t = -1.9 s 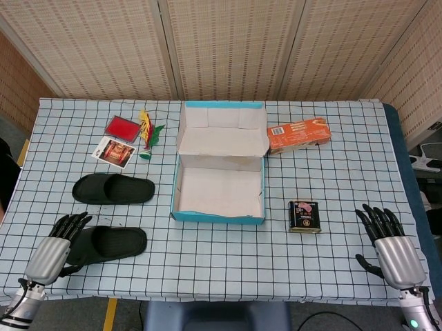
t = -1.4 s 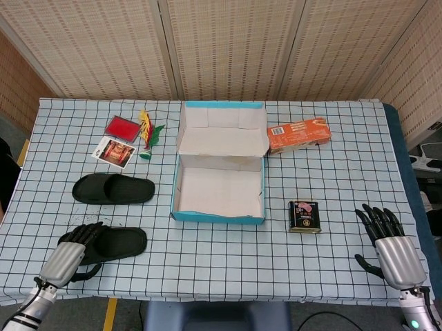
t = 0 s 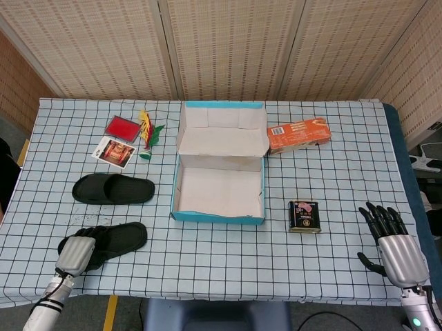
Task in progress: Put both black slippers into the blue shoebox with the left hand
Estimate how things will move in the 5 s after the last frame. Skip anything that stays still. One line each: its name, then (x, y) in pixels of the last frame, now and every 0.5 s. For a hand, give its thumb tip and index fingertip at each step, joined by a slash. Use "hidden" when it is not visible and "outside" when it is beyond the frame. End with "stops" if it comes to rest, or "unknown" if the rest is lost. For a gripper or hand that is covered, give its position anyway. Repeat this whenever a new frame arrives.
black slipper: (103, 245) (97, 235) (112, 205) (169, 172) (221, 181) (223, 181) (216, 180) (212, 181) (217, 184) (220, 184) (218, 187)
left robot hand: (102, 261)/(107, 230) (99, 251)/(101, 219) (112, 223)/(116, 191) (164, 191)/(173, 158) (215, 195)/(227, 165) (218, 193)/(228, 165) (212, 192)/(221, 166) (211, 193)/(219, 168) (215, 197)/(228, 167) (218, 197)/(234, 162) (212, 195)/(232, 162)
right robot hand: (358, 253)/(359, 208) (358, 254)/(359, 208) (357, 253)/(357, 208) (361, 248)/(364, 203) (367, 244)/(372, 199) (368, 244)/(375, 198) (368, 244)/(374, 198) stops

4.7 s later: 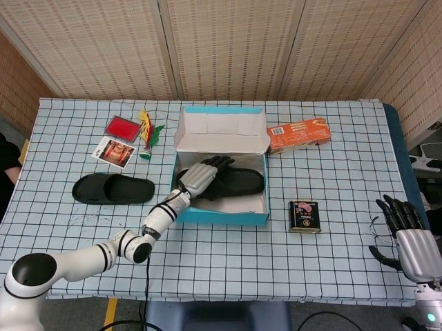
black slipper: (113, 189) (113, 189) (113, 189) (113, 189) (113, 189) (113, 188) (112, 188) (106, 172) (119, 162) (173, 175) (212, 191)
left robot hand: (218, 196)/(235, 161) (209, 194)/(231, 163) (181, 187)/(196, 144) (131, 205)/(137, 169) (118, 206)/(121, 172) (112, 204)/(115, 173) (109, 202)/(112, 174) (103, 189)/(104, 161) (114, 181)/(115, 151) (162, 192)/(169, 160) (198, 201)/(209, 173)
right robot hand: (369, 247)/(376, 200) (369, 248)/(376, 201) (368, 250)/(374, 203) (360, 254)/(364, 207) stops

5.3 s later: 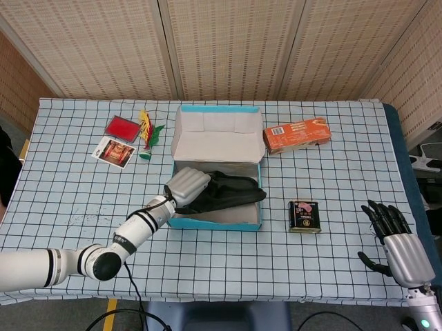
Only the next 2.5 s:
black slipper: (216, 189) (215, 190) (212, 190) (206, 187) stops
black slipper: (218, 197) (215, 208) (210, 213) (206, 215) (209, 212) (210, 211)
blue shoebox with open lid: (216, 168) (215, 169) (212, 170) (205, 169) stops
left robot hand: (204, 205)/(219, 181) (205, 214)/(217, 193) (204, 219)/(216, 201) (202, 223)/(215, 204) (209, 215)/(226, 189) (178, 207)/(198, 170)
right robot hand: (358, 252)/(362, 206) (360, 251)/(363, 205) (360, 251)/(365, 204) (362, 251)/(366, 204) (363, 252)/(368, 205) (365, 252)/(371, 205)

